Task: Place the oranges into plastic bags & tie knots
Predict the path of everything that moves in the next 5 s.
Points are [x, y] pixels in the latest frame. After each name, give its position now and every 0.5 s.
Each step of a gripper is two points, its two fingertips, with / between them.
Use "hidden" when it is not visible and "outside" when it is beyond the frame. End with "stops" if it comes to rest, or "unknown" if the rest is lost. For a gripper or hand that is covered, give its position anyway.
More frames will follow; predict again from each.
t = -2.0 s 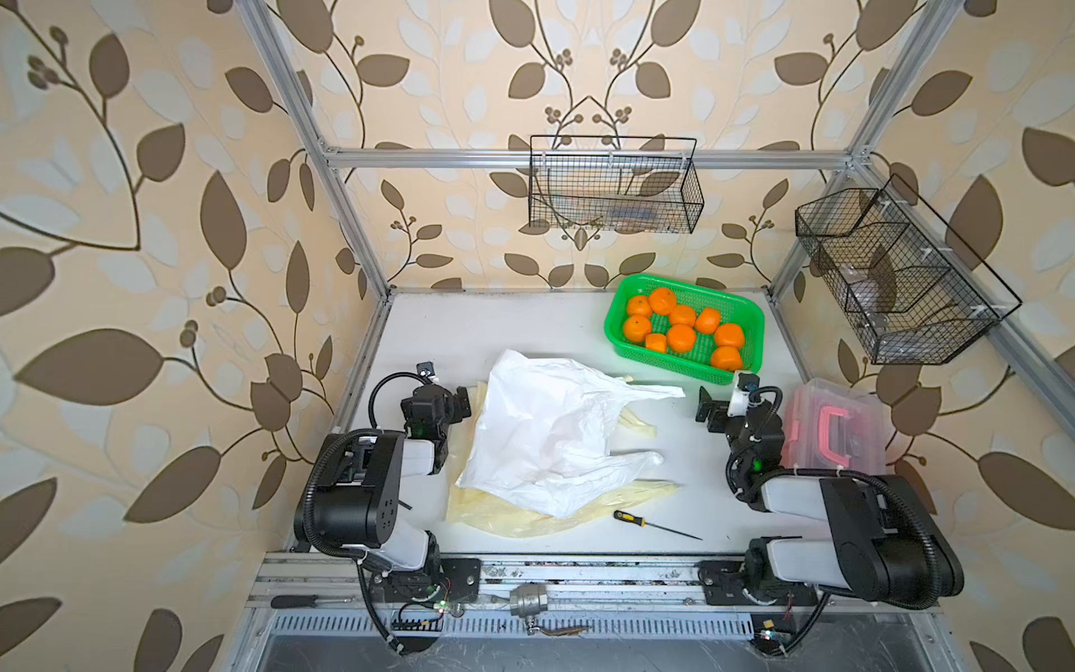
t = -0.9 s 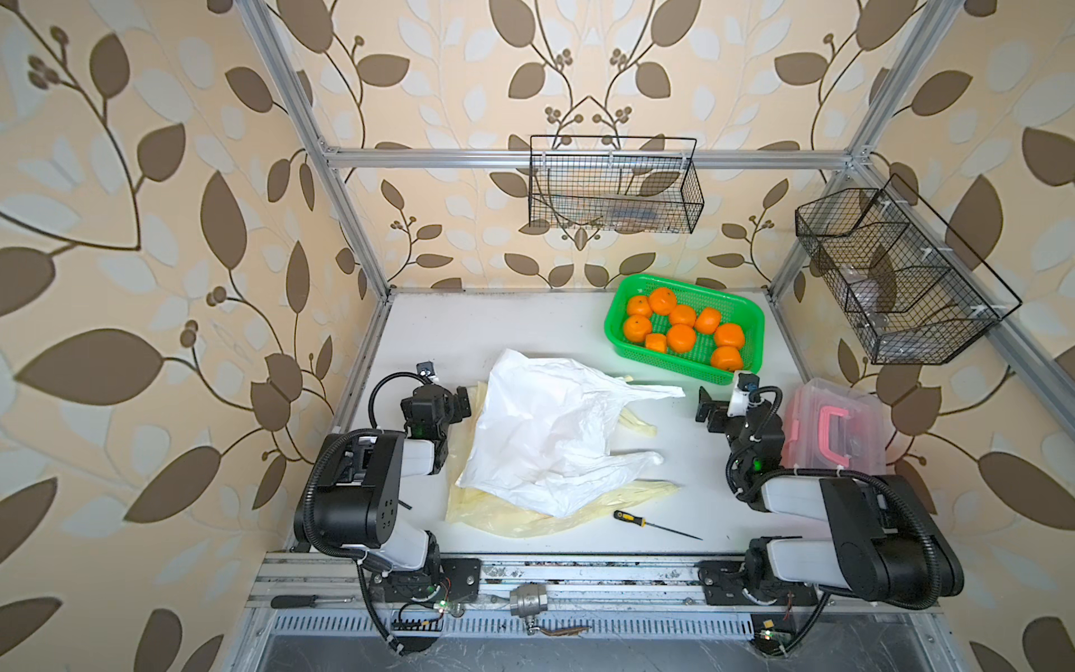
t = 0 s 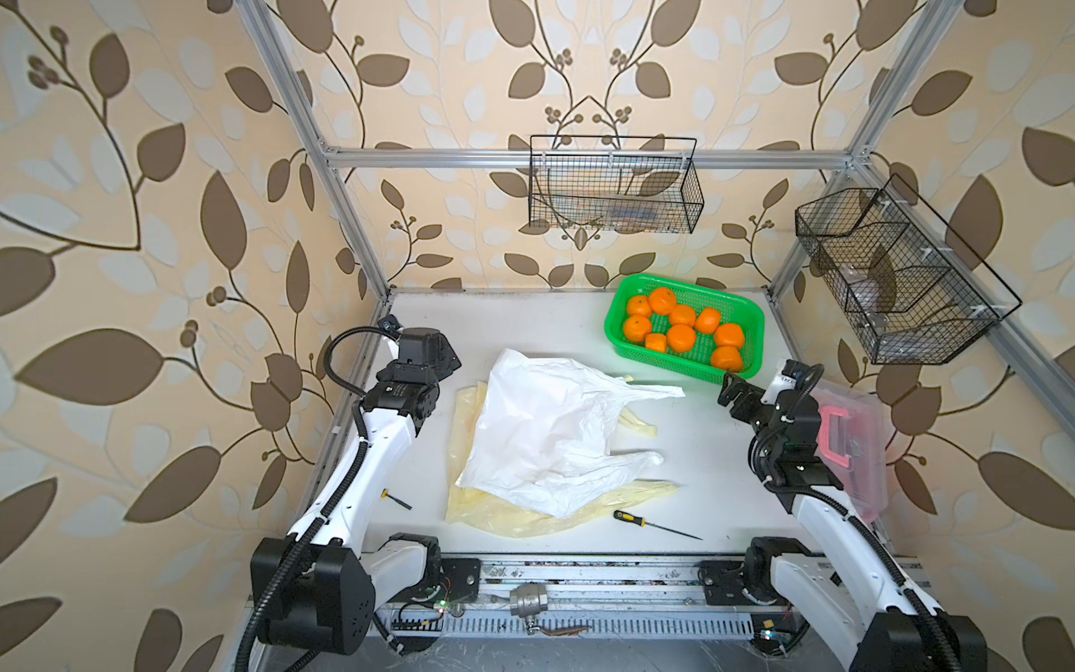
white plastic bag: [548, 432] [548, 432] [548, 432] [548, 432] [549, 428] [601, 385] [598, 381] [597, 378] [598, 374] [602, 369] [608, 368]
orange: [680, 338] [680, 338] [680, 338] [680, 338] [680, 338] [680, 338] [680, 338] [681, 338] [686, 337] [695, 327] [659, 325]
robot's left gripper: [400, 372]/[441, 349] [447, 379]/[486, 359] [540, 394]/[584, 392] [567, 410]/[611, 416] [574, 405]/[581, 405] [591, 351]/[596, 350] [572, 370]/[576, 368] [582, 364]/[586, 362] [583, 367]/[587, 365] [591, 359]/[594, 359] [599, 356]/[601, 355]
robot's right gripper: [727, 375]/[767, 391] [684, 384]/[713, 393] [655, 407]/[675, 412] [683, 403]/[703, 412] [711, 375]/[733, 385] [722, 330]/[746, 343] [681, 308]/[711, 320] [669, 325]/[702, 337] [670, 335]/[695, 344] [695, 314]/[719, 325] [633, 335]/[657, 334]

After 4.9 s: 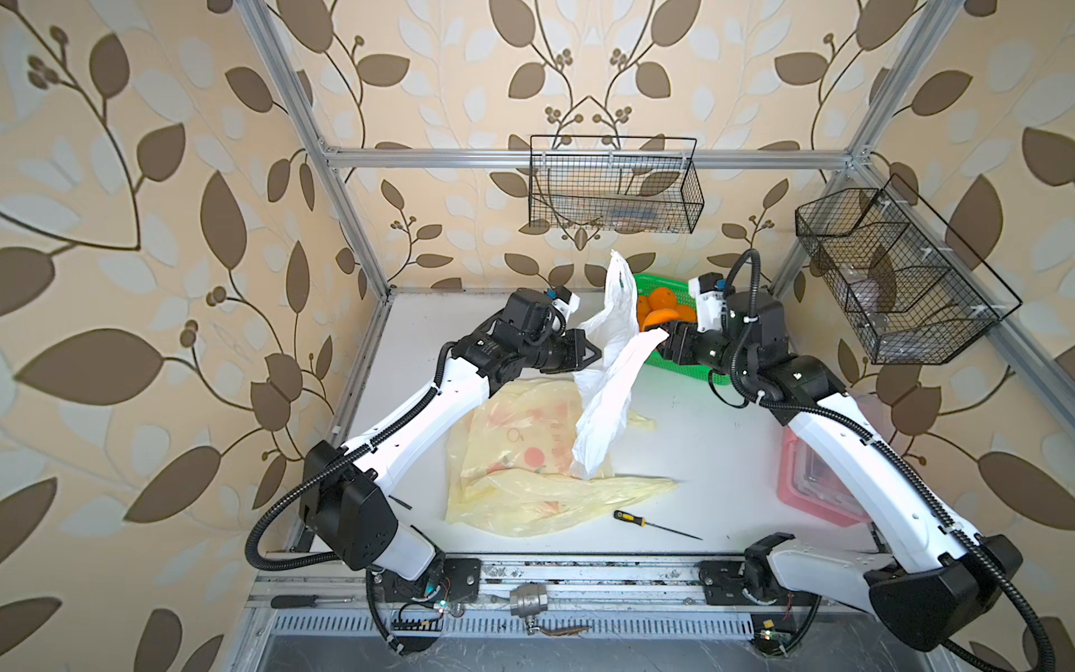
white plastic bag: [610, 366] [601, 376] [603, 380] [595, 388] [582, 384] [578, 377] [578, 375] [578, 375] [595, 376] stops
orange: [665, 324] [633, 329] [618, 339] hidden hidden hidden hidden hidden hidden hidden hidden
orange: hidden hidden hidden hidden [655, 343] [655, 343] [655, 343] [658, 341] [687, 333] [625, 345] hidden
robot's left gripper: [599, 355]/[601, 355] [599, 357]/[601, 357] [598, 361]/[599, 361] [572, 350]/[573, 349] [556, 358]/[557, 357] [548, 357]/[549, 357] [550, 354]/[551, 354] [549, 355]/[550, 355] [572, 353]/[573, 353] [586, 348]/[587, 347] [575, 345]/[576, 345]
robot's right gripper: [648, 330]/[673, 331] [614, 336]/[641, 328] [595, 340]/[620, 335] [589, 367]/[619, 360] [631, 340]/[672, 337] [663, 331]/[695, 344] [645, 330]/[676, 342] [650, 348]/[668, 353] [676, 325]/[695, 329] [607, 338]/[624, 331] [586, 346]/[618, 334]

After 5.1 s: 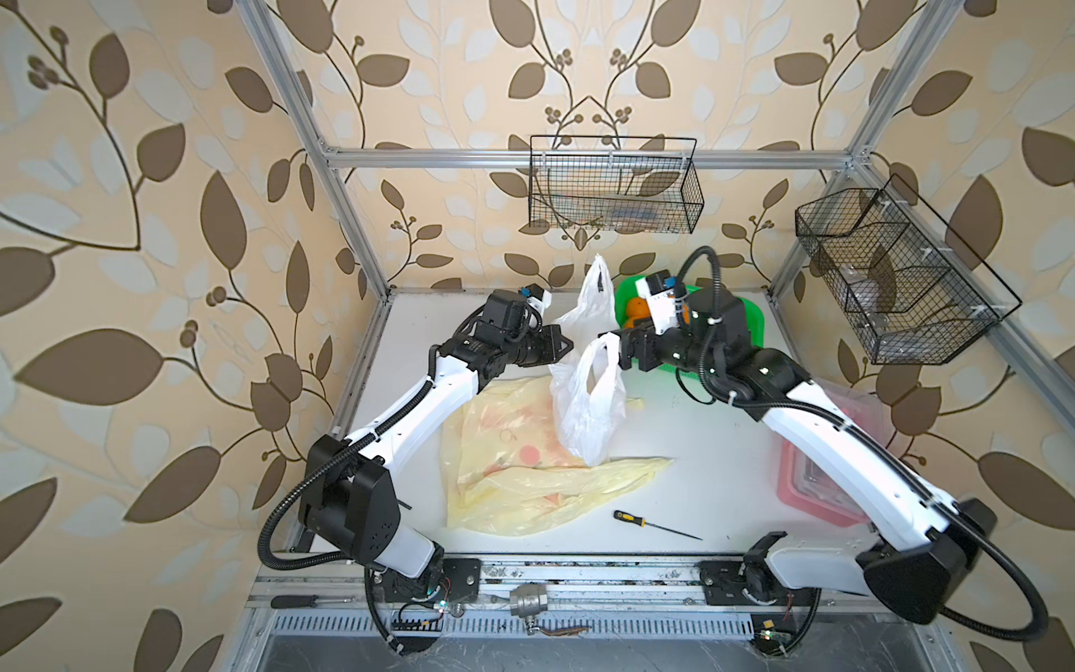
orange: hidden [726, 358] [726, 358] [726, 360] [710, 329] [627, 329] [588, 349] hidden hidden hidden hidden
orange: [637, 329] [637, 329] [637, 329] [638, 332] [638, 333] hidden hidden [638, 333] [638, 333] [638, 333] [661, 324]
robot's left gripper: [572, 346]/[572, 346] [555, 348]/[556, 348] [565, 354]/[566, 354] [564, 354]/[565, 354] [568, 350]/[568, 350] [577, 339]/[577, 339] [569, 340]/[570, 340] [545, 341]/[546, 341] [544, 349]/[545, 349] stops
robot's right gripper: [600, 337]/[634, 325] [691, 338]/[727, 348] [713, 339]/[748, 350] [711, 360]/[739, 367] [708, 324]/[735, 330] [615, 322]/[634, 319] [575, 347]/[607, 340] [661, 311]/[698, 318] [639, 314]/[672, 327] [627, 320]/[656, 331] [641, 329]/[664, 337]

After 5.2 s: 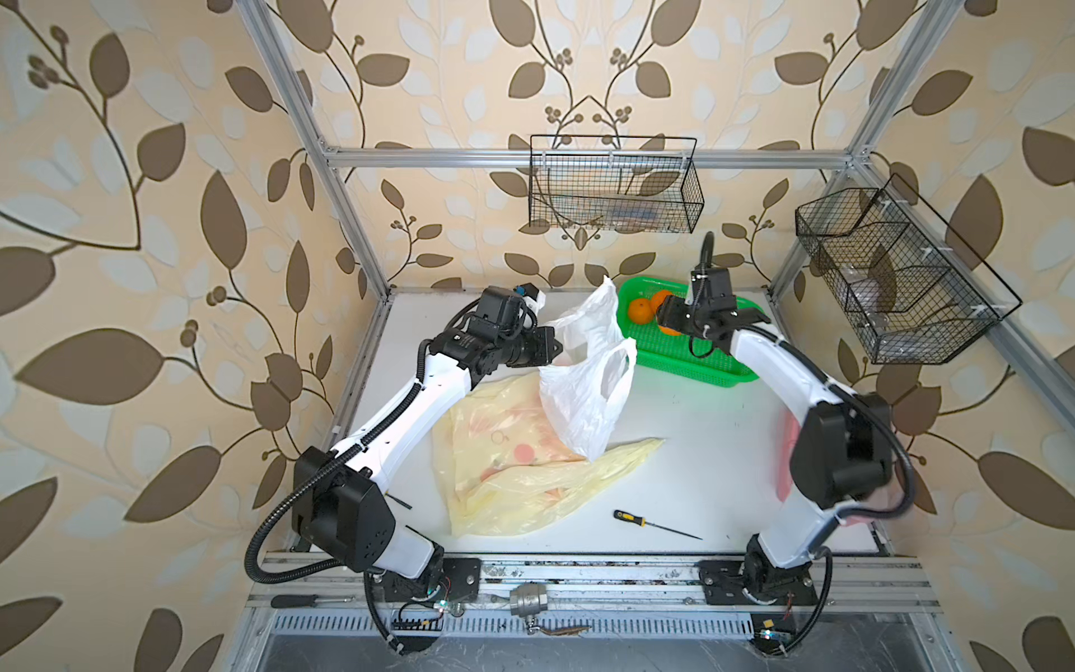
orange: [670, 321] [648, 329] hidden hidden hidden hidden [568, 381] hidden hidden [568, 381] hidden
robot's left gripper: [561, 349]/[561, 349] [575, 343]/[576, 342] [571, 341]/[572, 340] [557, 343]/[558, 343] [558, 345]/[559, 344] [558, 345]/[559, 345] [526, 346]/[550, 340] [528, 333]/[574, 339] [548, 335]/[580, 345] [562, 322]/[564, 322] [562, 275]/[563, 276]
robot's right gripper: [659, 312]/[683, 320] [634, 326]/[657, 324] [581, 354]/[614, 344] [617, 322]/[654, 311] [589, 268]/[624, 253] [569, 270]/[593, 260] [594, 263]/[596, 263] [609, 258]/[610, 258] [606, 259]/[607, 259] [643, 240]/[644, 240] [678, 274]/[679, 273]

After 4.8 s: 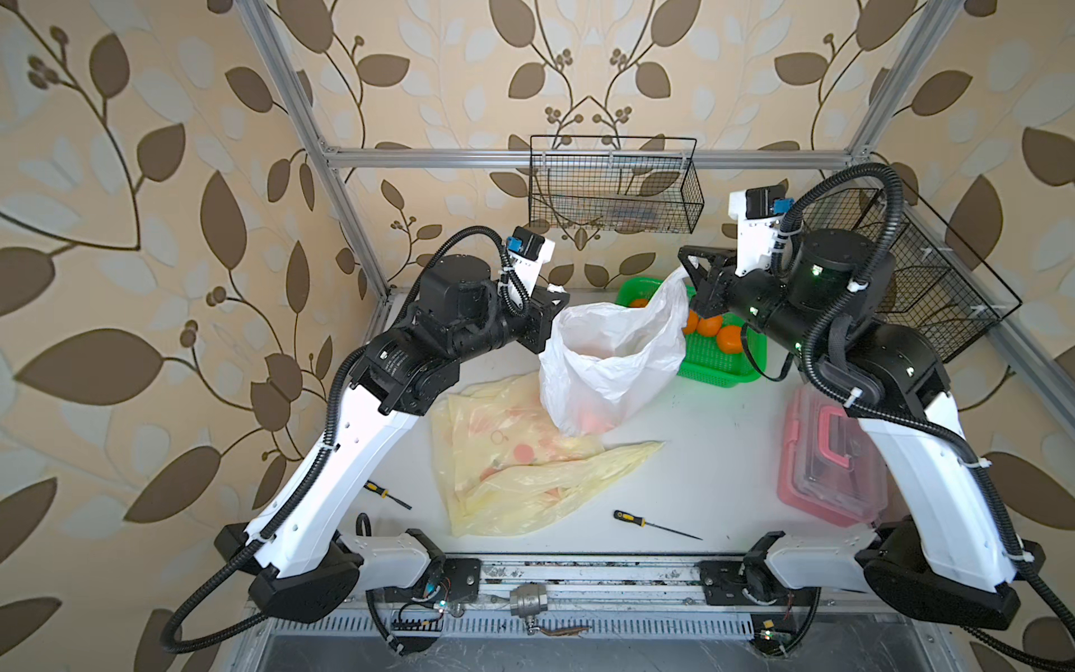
white plastic bag: [610, 358] [583, 376] [581, 371] [581, 370] [581, 370] [580, 370] [578, 370] [578, 370] [599, 361] [603, 366] [589, 377]
robot's left gripper: [565, 297]/[566, 297] [554, 271]/[555, 271] [557, 278]/[558, 278] [556, 281]/[556, 281] [554, 281]/[555, 281] [554, 281]/[555, 282] [553, 287]/[554, 287] [554, 287]/[554, 287] [549, 281]/[550, 281] [575, 299]/[576, 299] [570, 305]/[592, 314]
robot's right gripper: [680, 252]/[682, 251] [651, 303]/[665, 298] [637, 325]/[687, 295] [630, 353]/[671, 317] [671, 320]/[693, 290] [654, 308]/[663, 276] [641, 311]/[642, 285] [631, 302]/[631, 288] [654, 291]/[655, 290] [638, 335]/[639, 334] [627, 362]/[627, 361]

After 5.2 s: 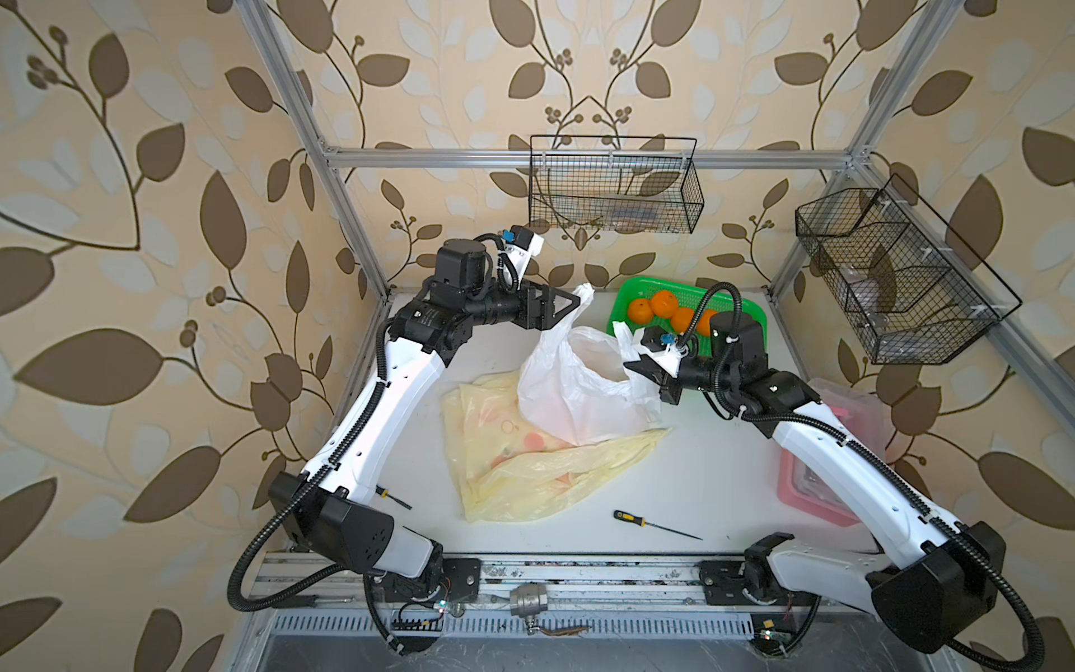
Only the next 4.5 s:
robot's left gripper: [554, 294]/[580, 303] [542, 291]/[571, 299] [571, 301]/[581, 303] [595, 333]/[598, 334] [599, 344]/[606, 349] [590, 334]/[607, 344] [600, 330]/[612, 337] [597, 339]/[610, 349] [594, 326]/[608, 344] [579, 321]/[595, 360]
robot's right gripper: [625, 365]/[625, 363] [616, 357]/[617, 356] [622, 350]/[623, 348] [620, 340]/[620, 339] [604, 348]/[605, 347] [603, 355]/[603, 354] stops

